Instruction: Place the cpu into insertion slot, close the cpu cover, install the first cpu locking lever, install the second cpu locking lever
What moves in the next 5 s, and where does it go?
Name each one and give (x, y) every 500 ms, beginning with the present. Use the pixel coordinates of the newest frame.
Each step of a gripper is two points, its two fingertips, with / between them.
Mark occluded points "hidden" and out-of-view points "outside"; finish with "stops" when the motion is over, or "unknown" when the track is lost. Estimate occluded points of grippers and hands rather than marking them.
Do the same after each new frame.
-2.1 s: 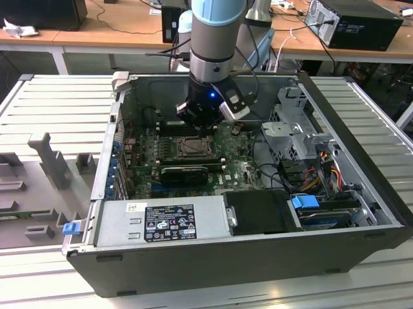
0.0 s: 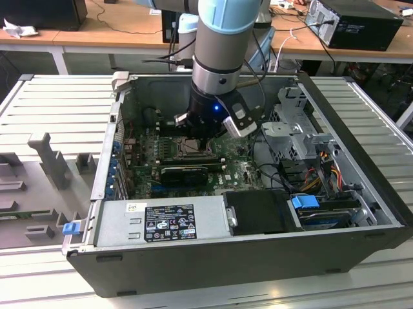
metal CPU locking lever: (193, 148) (193, 149) (192, 150) (192, 152) (192, 153) (191, 155) stops
gripper: (202, 149)/(202, 149) (201, 149)/(201, 149) (193, 149)/(193, 149) (189, 153)/(188, 153) (186, 153)/(186, 153) (184, 155)/(184, 155) (179, 158)/(179, 158) stops

